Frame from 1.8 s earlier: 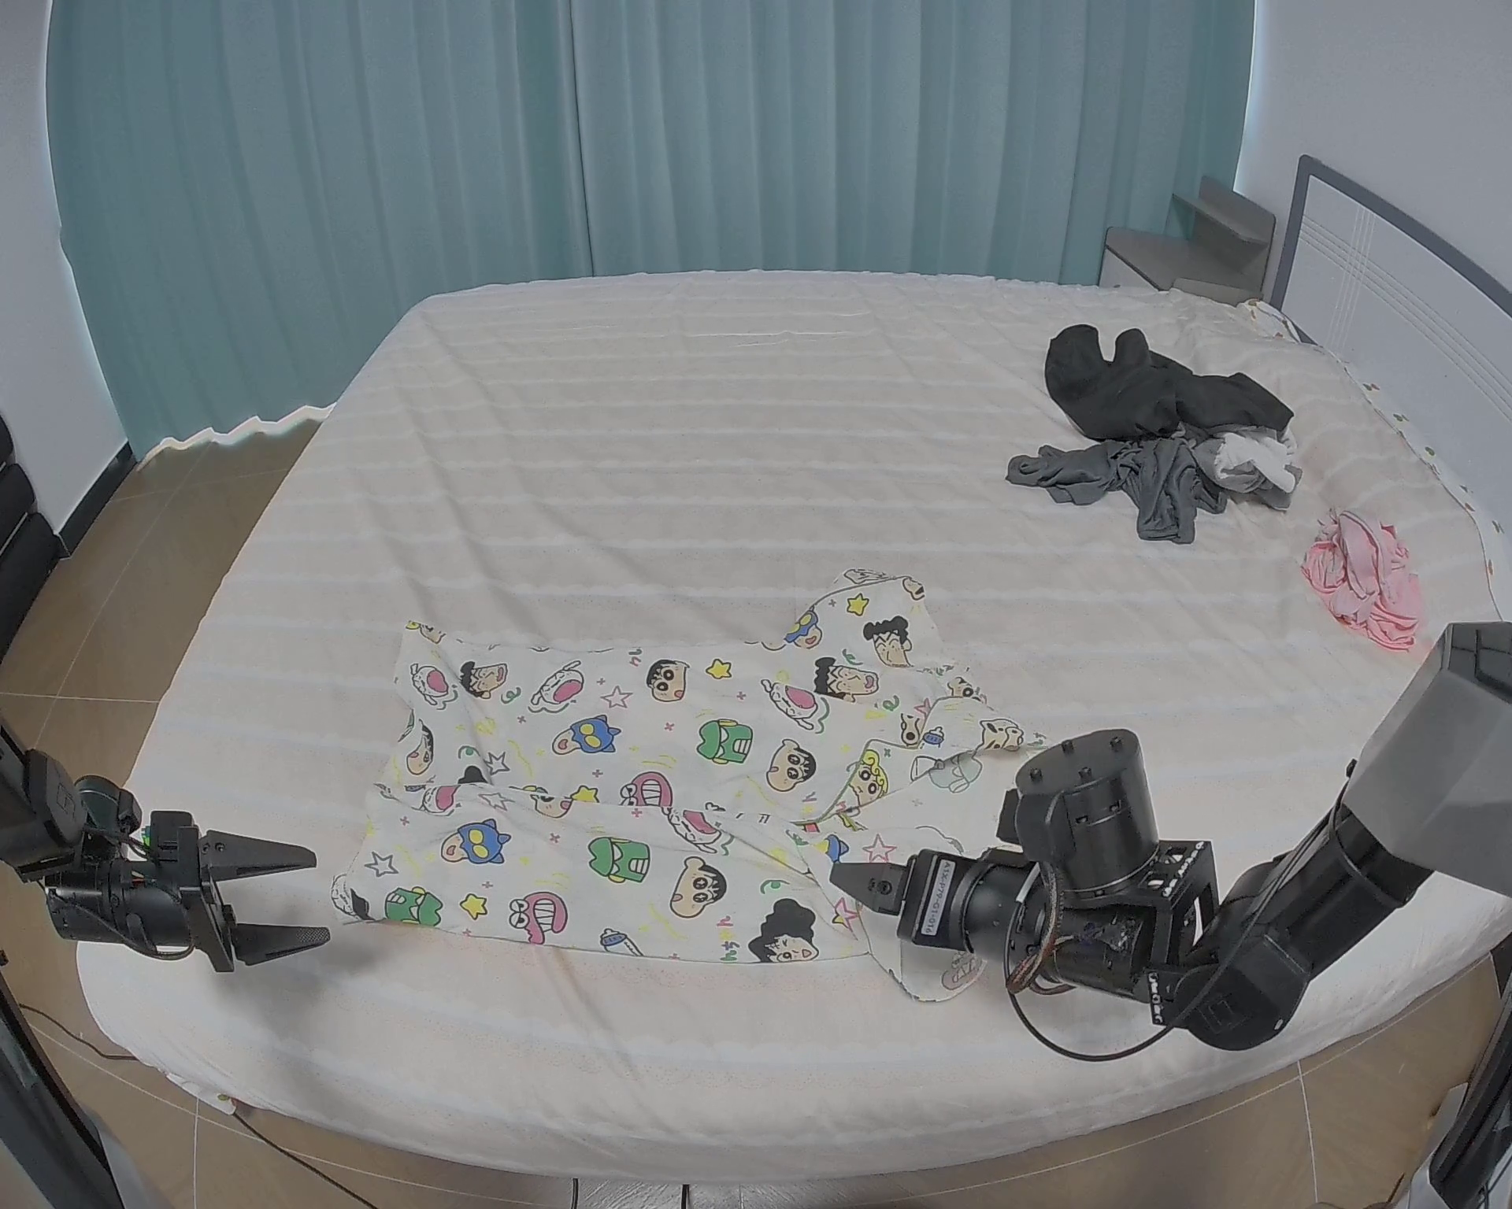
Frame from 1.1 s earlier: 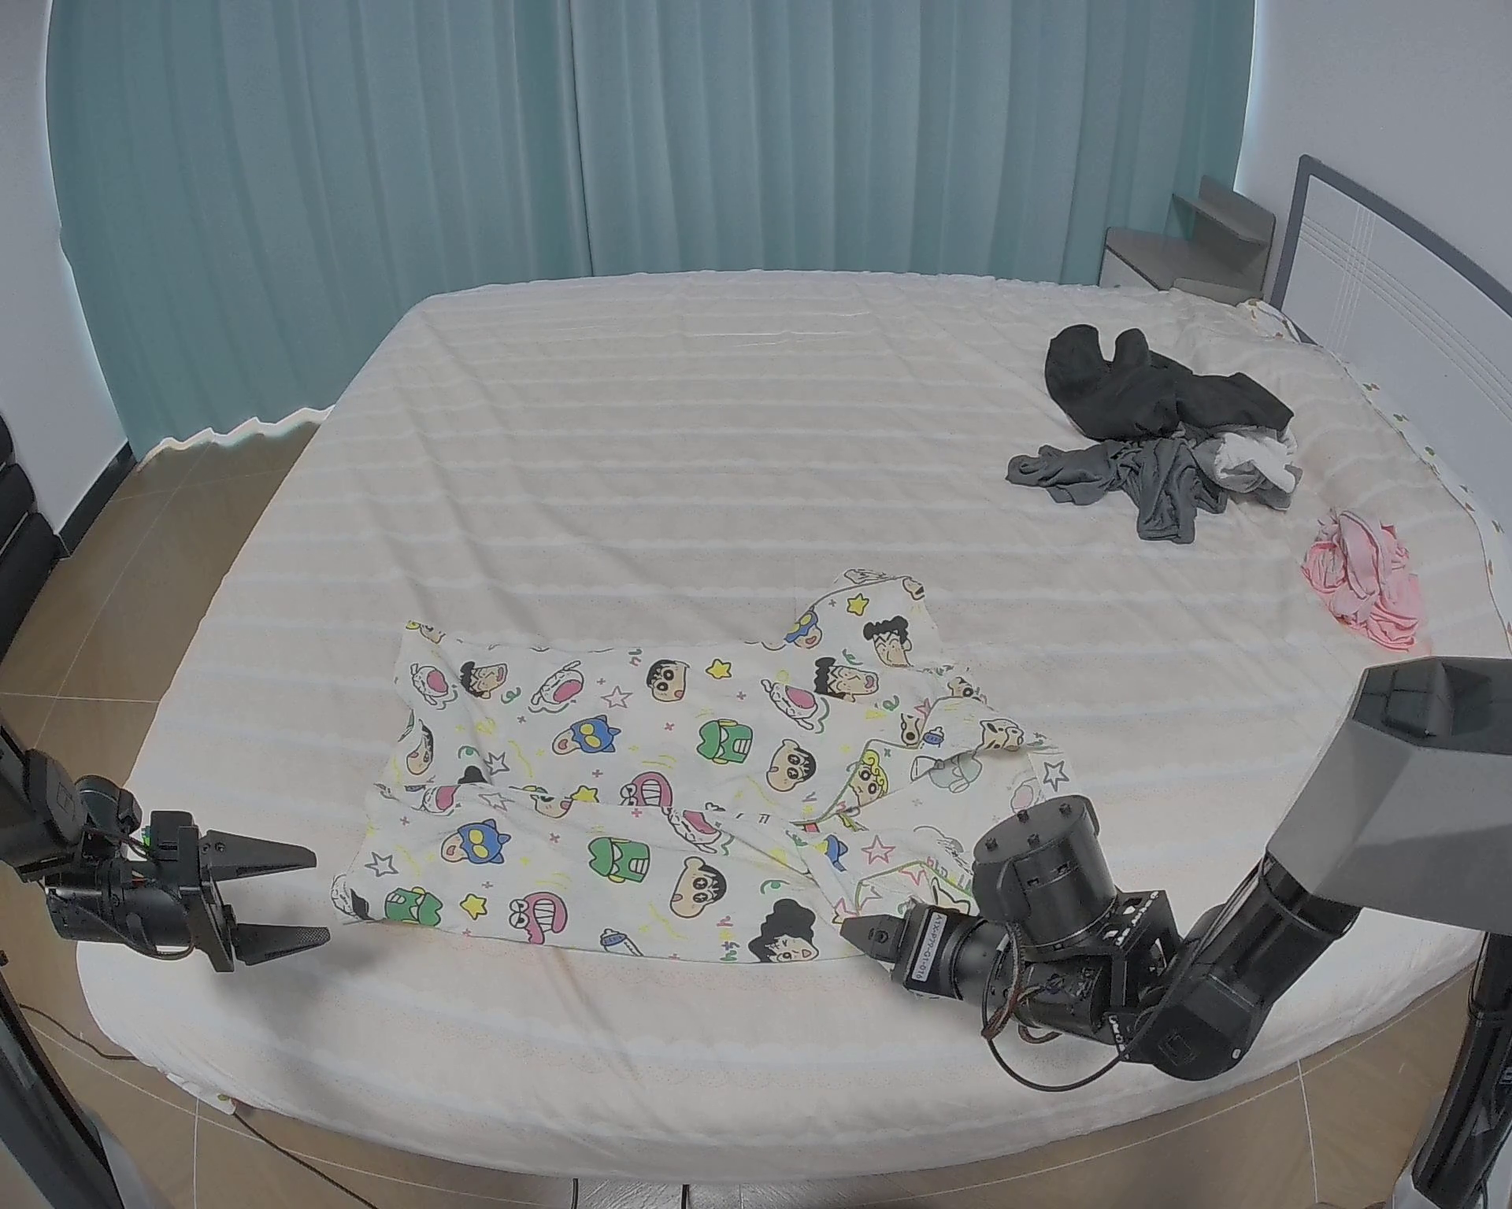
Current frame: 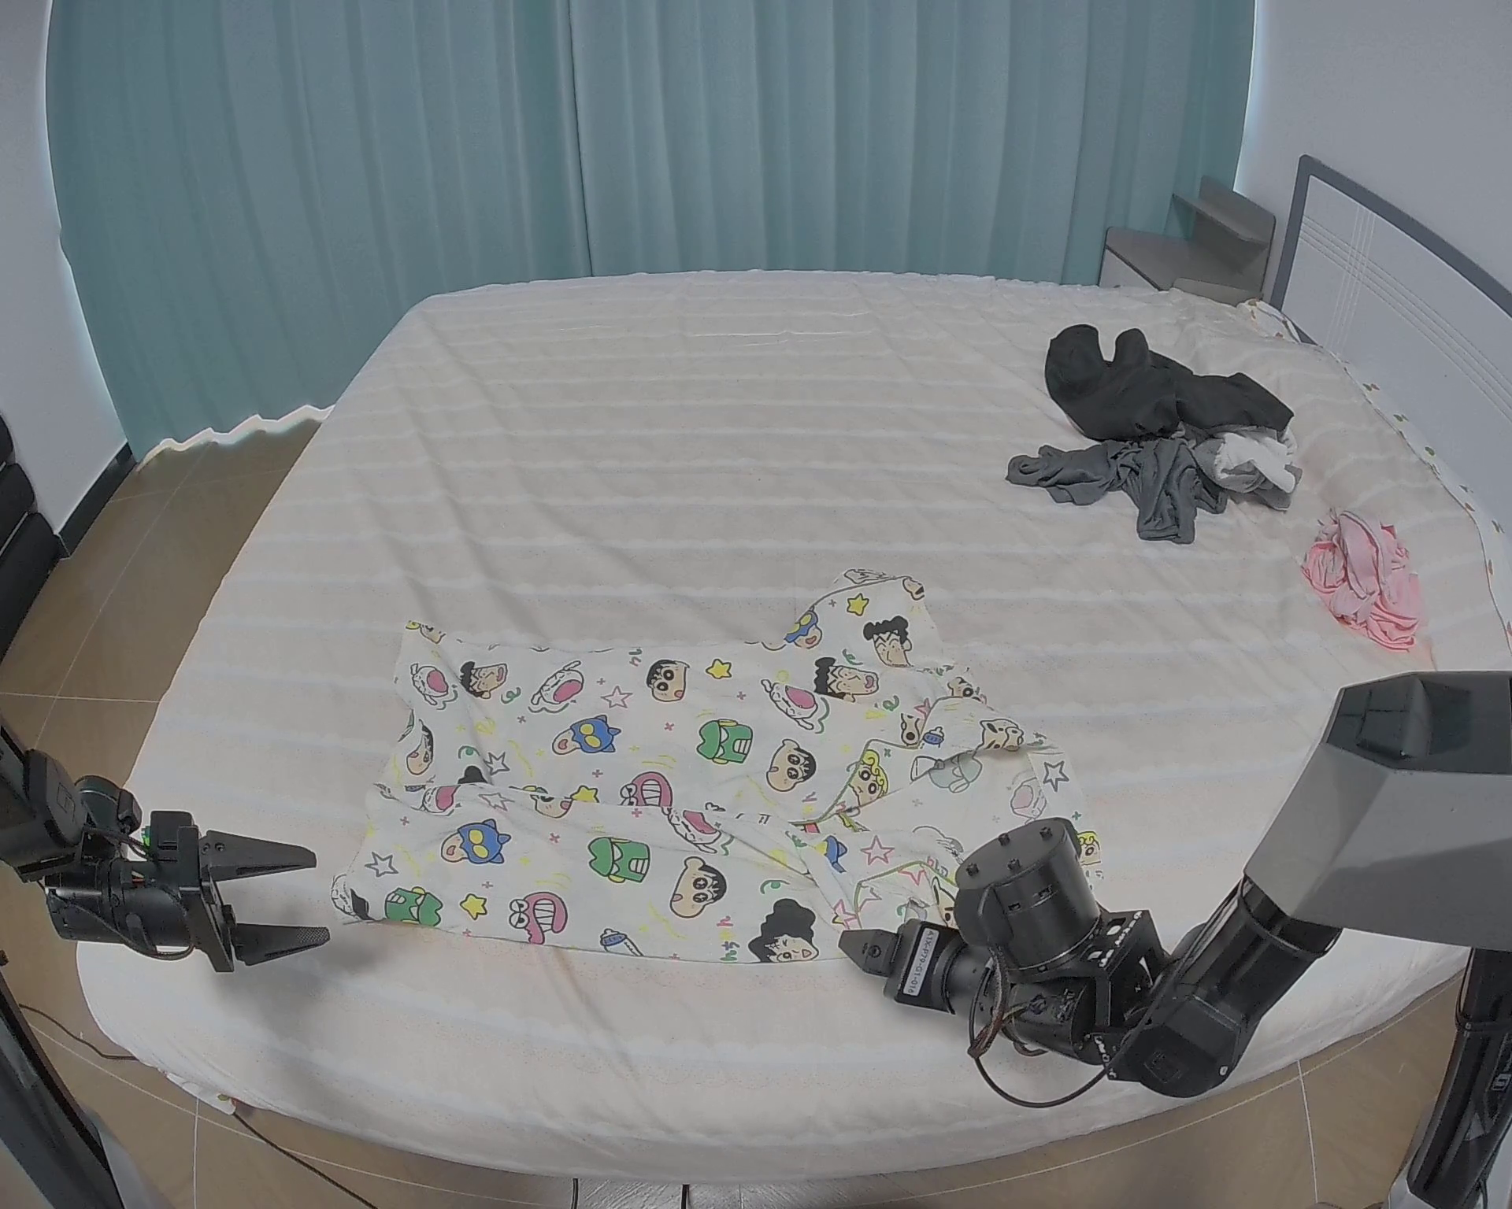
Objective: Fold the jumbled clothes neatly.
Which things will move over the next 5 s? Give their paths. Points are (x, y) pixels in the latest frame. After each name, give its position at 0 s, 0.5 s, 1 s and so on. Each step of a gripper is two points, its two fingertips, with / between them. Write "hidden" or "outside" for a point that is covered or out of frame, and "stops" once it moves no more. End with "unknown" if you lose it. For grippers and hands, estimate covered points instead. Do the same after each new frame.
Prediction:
robot's right gripper: (845, 925)/(955, 953) (885, 884)/(990, 920) (901, 861)/(987, 894) (955, 885)/(959, 887) (963, 874)/(967, 876) (968, 892)/(972, 894) (980, 942)/(985, 944) (968, 992)/(972, 993) (923, 960)/(1021, 987) (929, 830)/(1019, 869) (899, 837)/(991, 867)

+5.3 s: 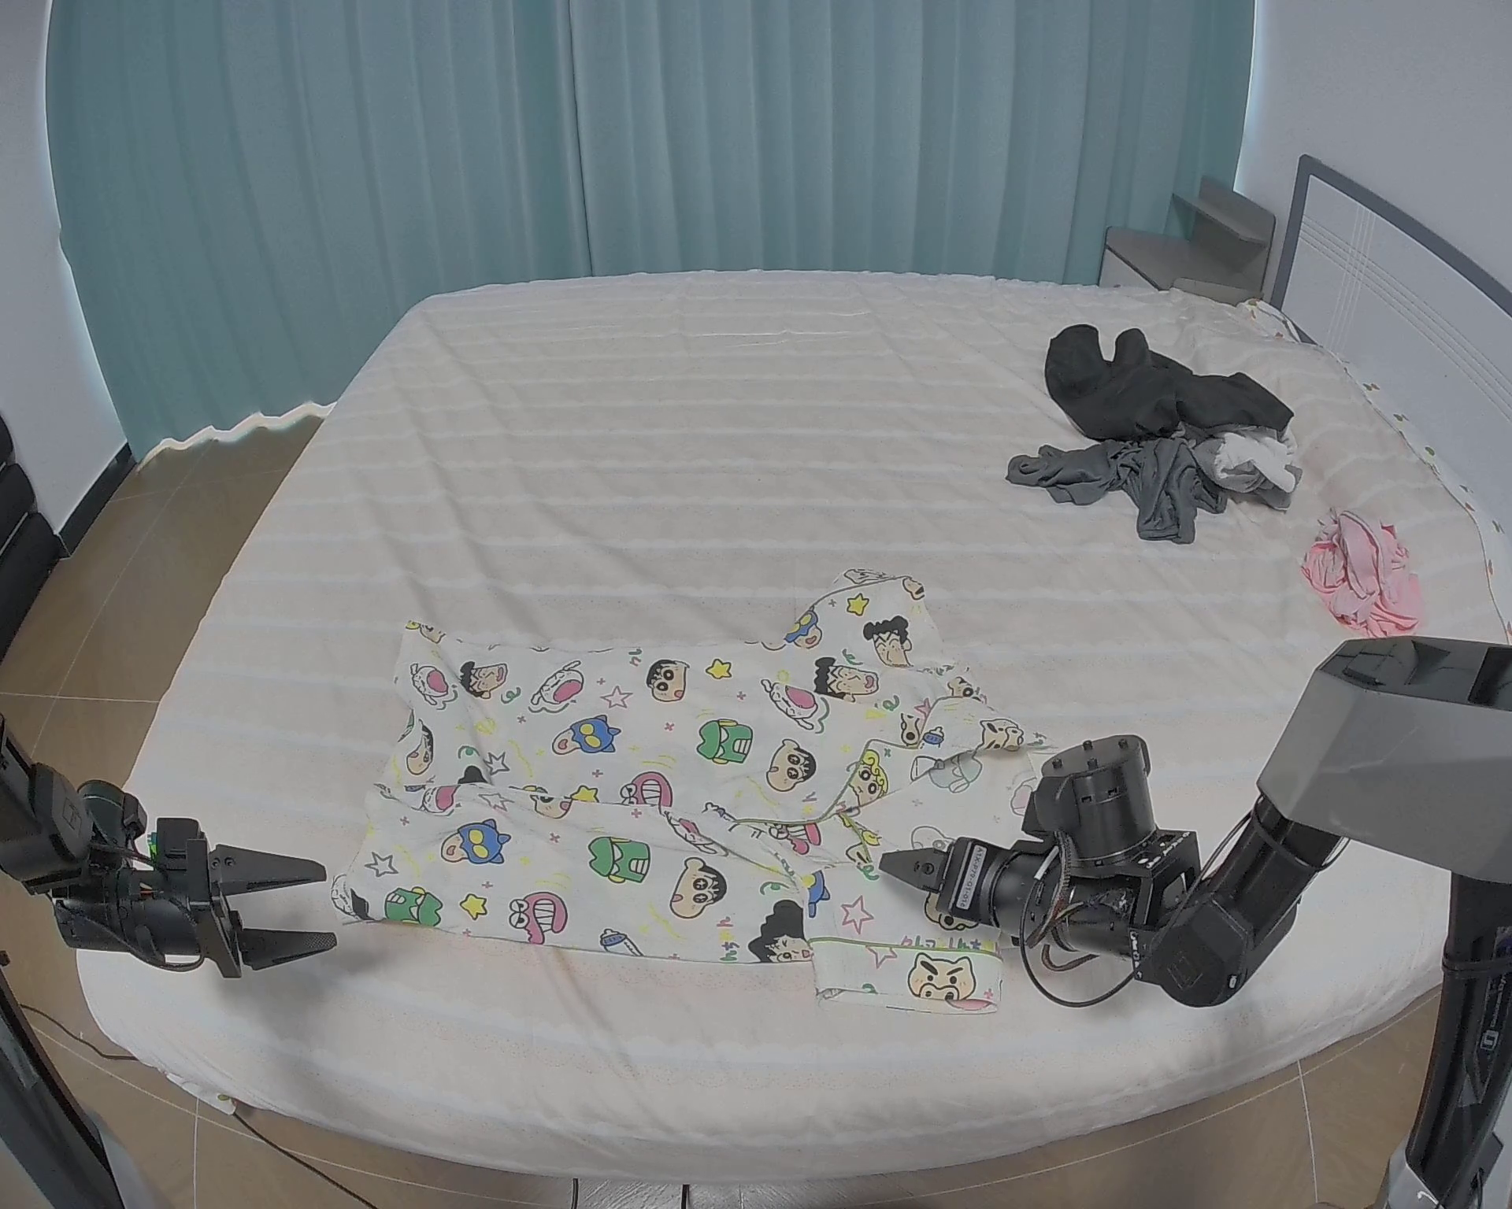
robot's left gripper: (326, 937)/(313, 873) (326, 937)/(313, 874) (326, 938)/(313, 874) (326, 938)/(313, 874) (339, 958)/(324, 885) (333, 888)/(333, 797) (325, 910)/(389, 834) (385, 966)/(454, 892) (385, 928)/(443, 848) (390, 886)/(392, 883) (378, 885)/(381, 881)
robot's right gripper: (885, 848)/(976, 877) (945, 857)/(949, 858) (960, 812)/(963, 814) (964, 785)/(967, 787) (943, 759)/(1024, 805) (953, 796)/(1039, 848) (961, 797)/(1051, 851) (979, 829)/(1065, 888) (977, 849)/(1060, 904) (965, 888)/(1053, 937) (947, 883)/(1035, 932)

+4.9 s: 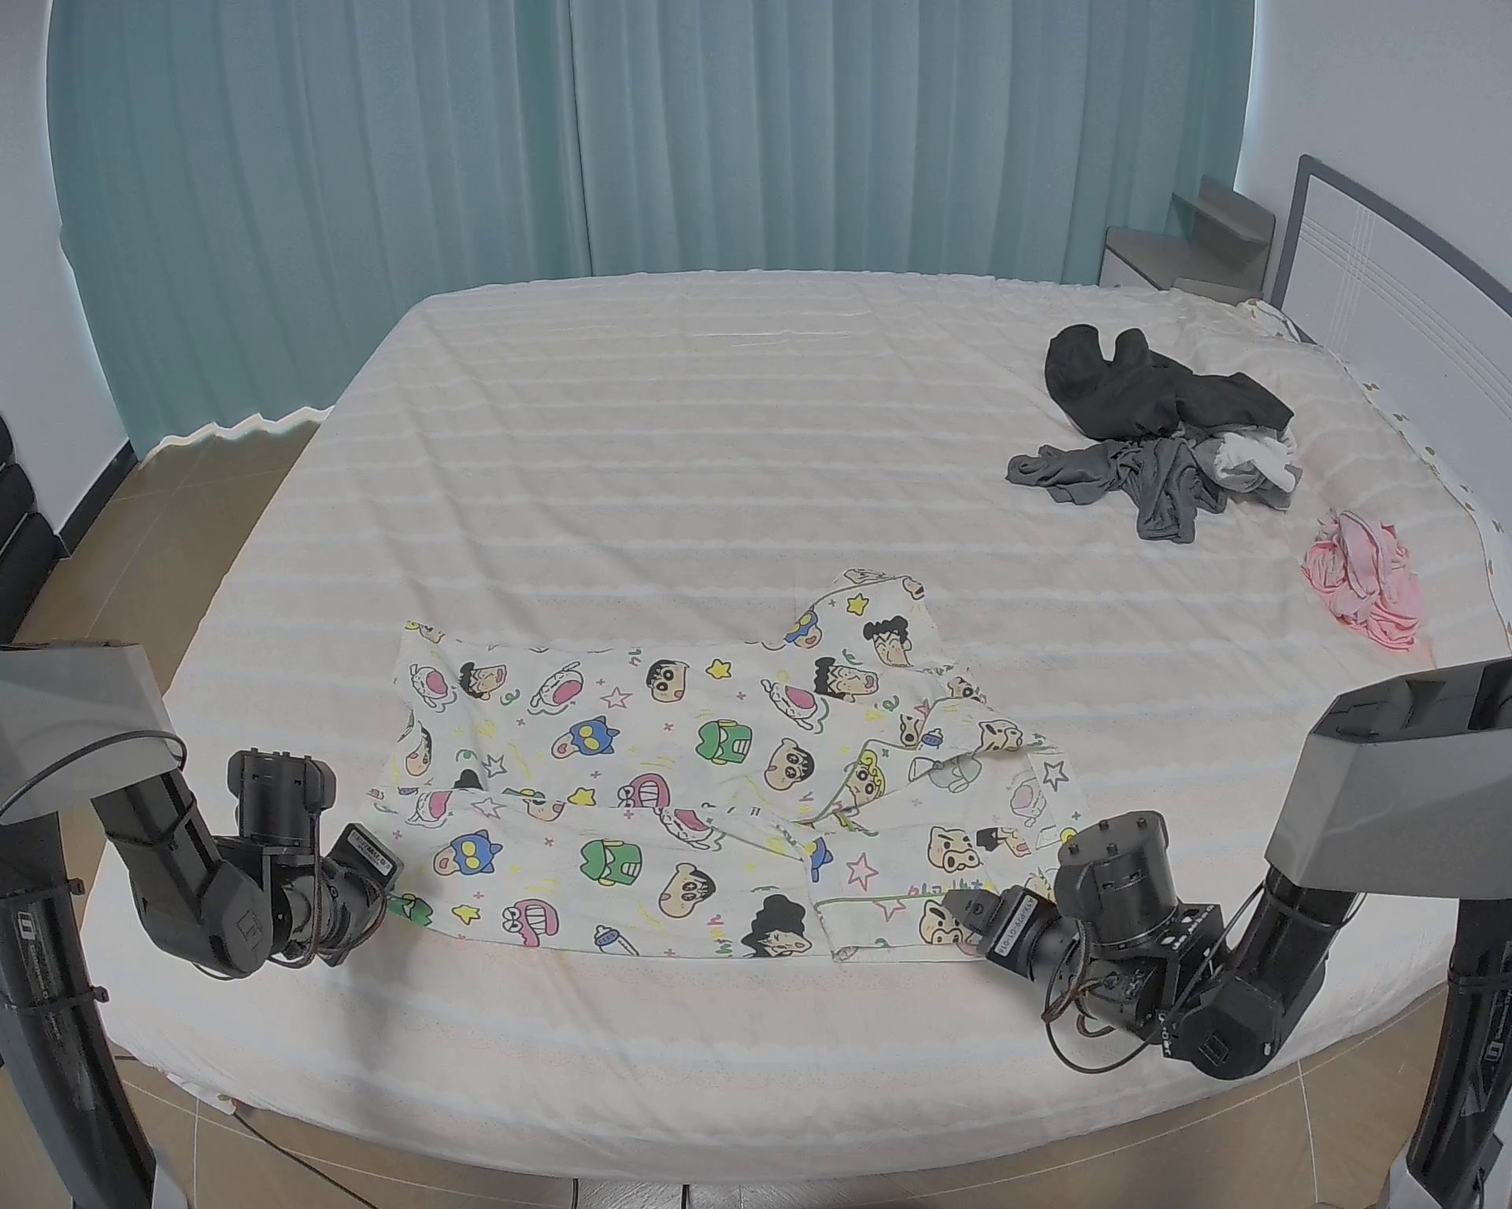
white cartoon-print shirt: (709, 796) (709, 796) (709, 801) (712, 819) (714, 836) (714, 838) (714, 838) (718, 878) (723, 917) (728, 956) (728, 956)
robot's left gripper: (379, 884)/(382, 881) (378, 886)/(380, 883) (379, 903)/(382, 900) (367, 939)/(370, 936) (365, 958)/(368, 955) (336, 964)/(397, 891) (312, 878)/(355, 784) (303, 850)/(338, 750) (280, 788)/(336, 719) (316, 801)/(382, 766) (345, 802)/(408, 784)
robot's right gripper: (952, 884)/(1039, 933) (949, 859)/(1024, 904) (993, 882)/(999, 885) (1008, 908)/(1013, 912) (1009, 946)/(1015, 949) (986, 898)/(1079, 945) (1026, 840)/(1113, 898) (1028, 835)/(1114, 894) (1028, 838)/(1115, 896) (1026, 842)/(1114, 899) (1005, 860)/(1096, 912)

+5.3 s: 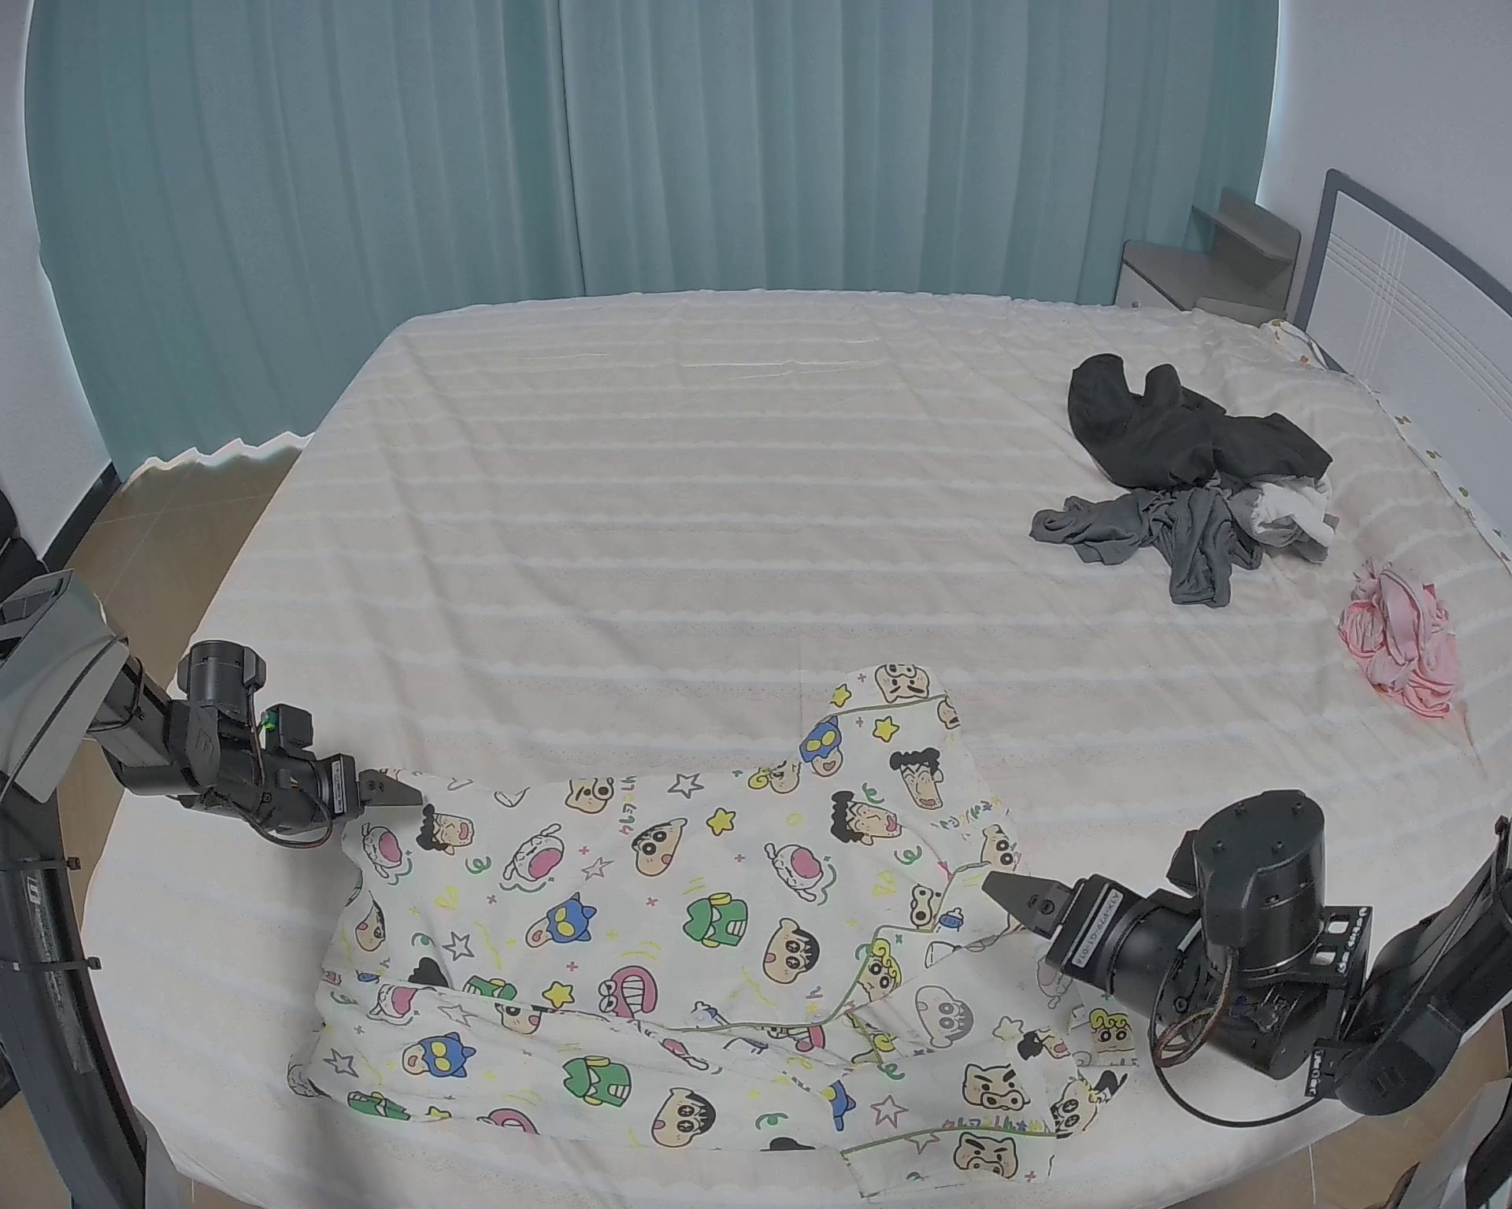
white cartoon-print shirt: (728, 956) (724, 954) (721, 952) (721, 952) (720, 944) (718, 923) stops
robot's left gripper: (347, 811)/(410, 794) (382, 804)/(392, 800) (371, 775)/(374, 774) (367, 765)/(370, 764) (370, 763)/(373, 761) (357, 731)/(360, 729) (358, 733)/(361, 732) (344, 758)/(414, 735) (394, 755)/(462, 732) (436, 741)/(439, 740) (410, 709)/(414, 708)
robot's right gripper: (994, 867)/(1086, 917) (986, 770)/(1074, 826) (946, 721)/(1037, 753) (884, 733)/(960, 755) (916, 728)/(920, 730) (947, 689)/(951, 691) (967, 669)/(971, 672) (962, 681)/(965, 684) (950, 692)/(954, 695) (954, 693)/(958, 695) (968, 663)/(971, 665)

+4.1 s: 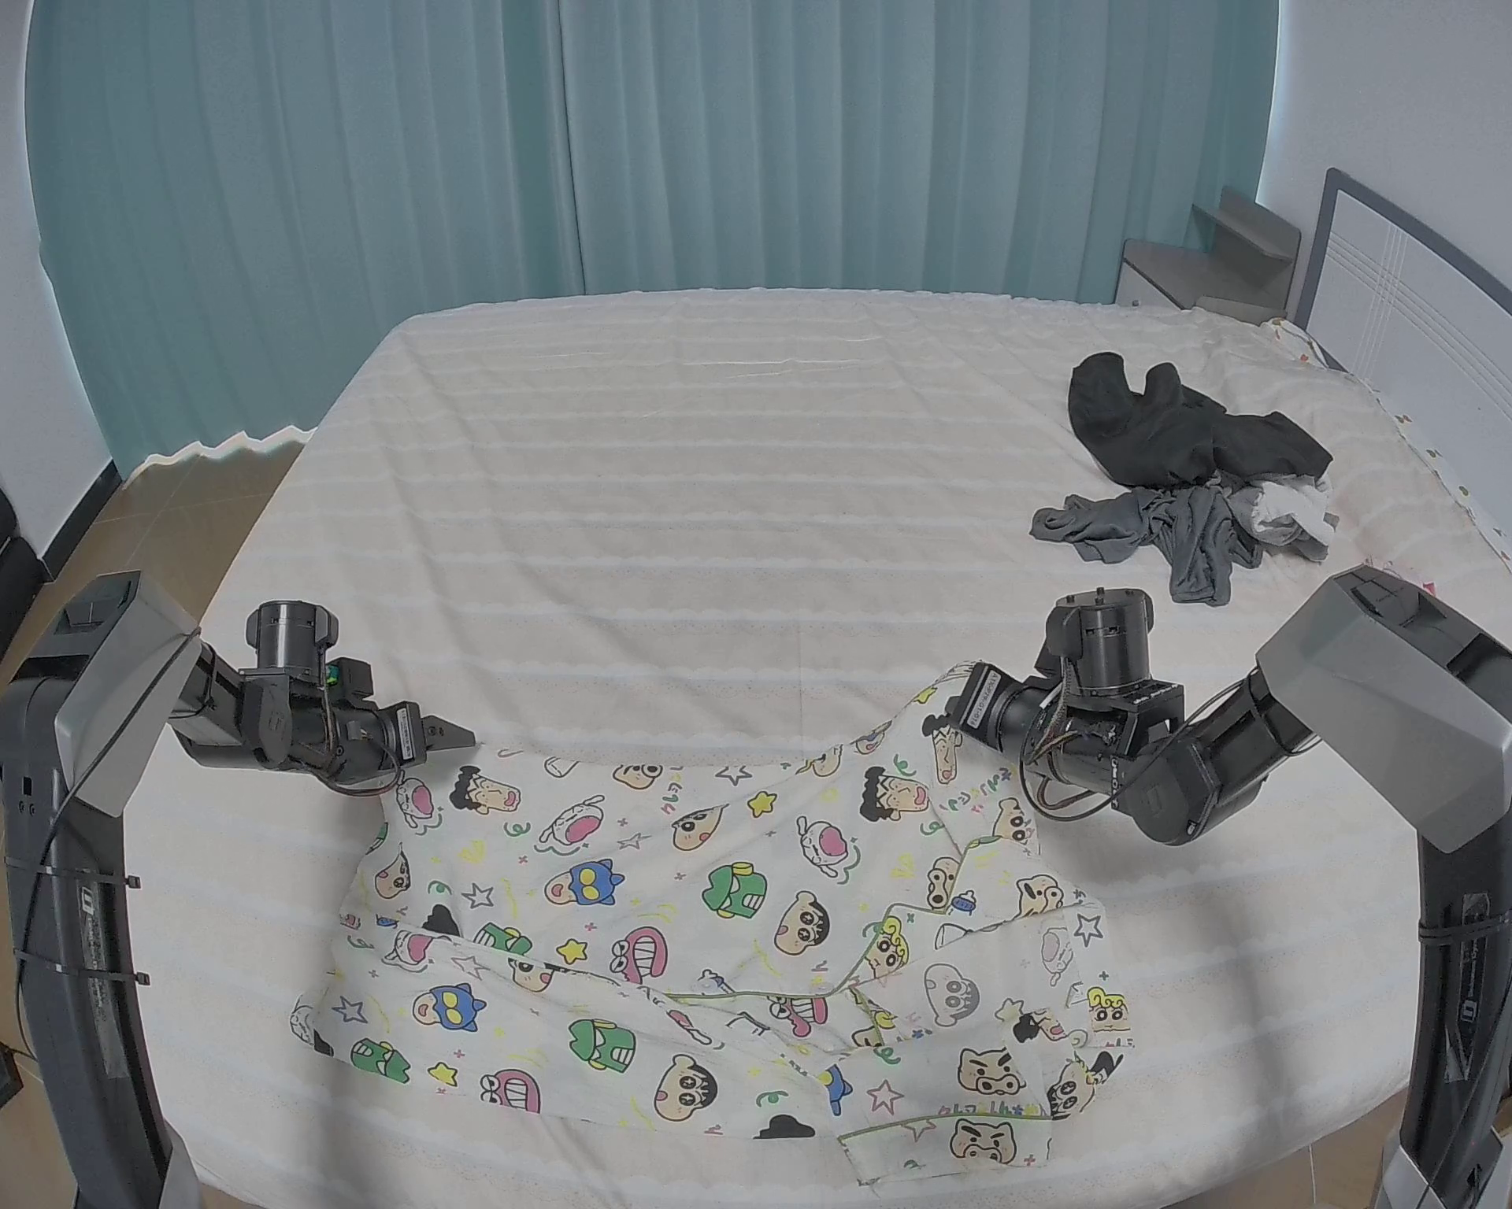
white cartoon-print shirt: (730, 937) (729, 932) (728, 926) (727, 922) (725, 928) (728, 959) (732, 992) (729, 1010) stops
robot's left gripper: (406, 755)/(467, 735) (431, 735)/(435, 733) (405, 708)/(409, 707) (390, 715)/(394, 714) (385, 727)/(389, 726) (380, 769)/(384, 769) (375, 833)/(378, 833) (384, 883)/(388, 884) (381, 918)/(413, 921) (337, 931)/(392, 914) (304, 894)/(343, 845)
robot's right gripper: (949, 693)/(953, 695) (956, 689)/(960, 692) (974, 658)/(977, 660) (990, 671)/(994, 674) (1005, 705)/(1008, 707) (1024, 781)/(1027, 782) (1016, 898)/(1020, 898) (1024, 976)/(1028, 975) (1000, 1015)/(1042, 1009) (1013, 975)/(1103, 968) (1049, 912)/(1134, 926)

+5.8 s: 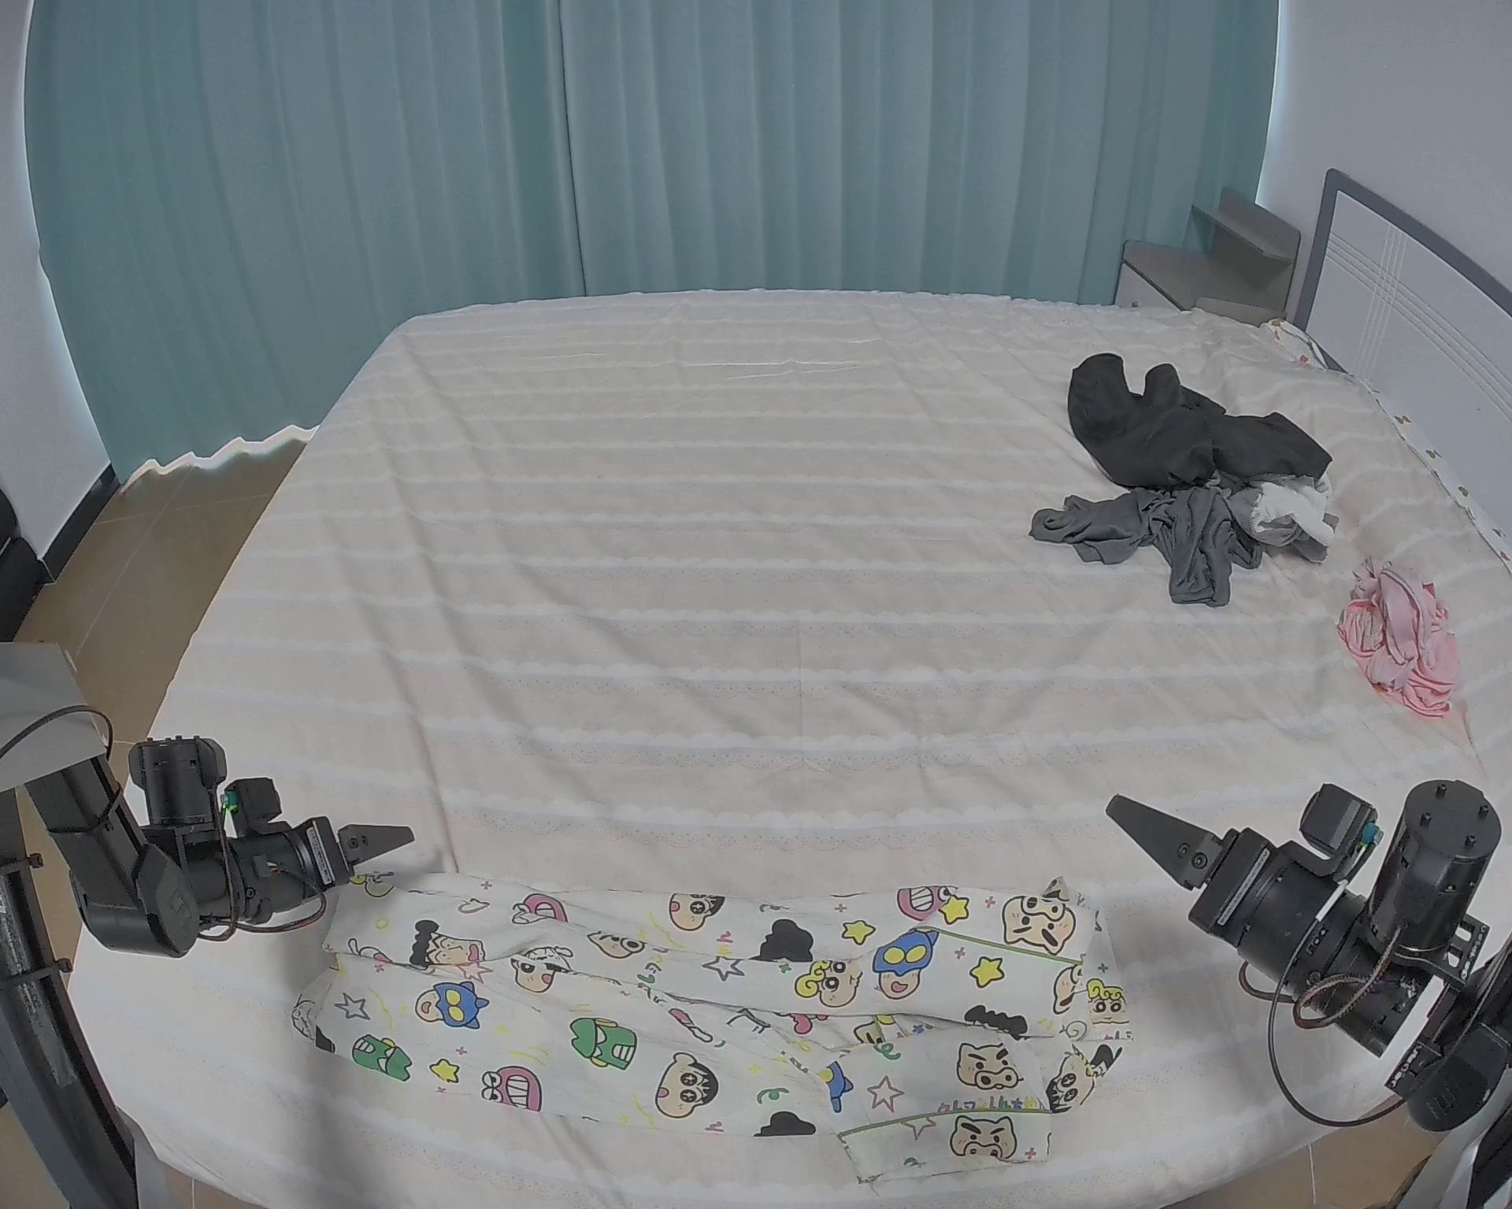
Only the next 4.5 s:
robot's left gripper: (343, 860)/(402, 831) (373, 867)/(384, 862) (362, 883)/(365, 882) (329, 845)/(331, 844) (322, 840)/(324, 840) (311, 888)/(314, 888) (329, 921)/(339, 924) (293, 920)/(356, 919) (317, 906)/(332, 846) (315, 908)/(328, 849)
robot's right gripper: (1123, 791)/(1181, 833) (1125, 794)/(1181, 835) (1124, 798)/(1179, 841) (1122, 799)/(1177, 842) (1122, 800)/(1177, 843) (1120, 803)/(1175, 845) (1116, 811)/(1173, 852) (1088, 835)/(1152, 870) (1004, 882)/(1095, 904) (995, 898)/(1045, 908)

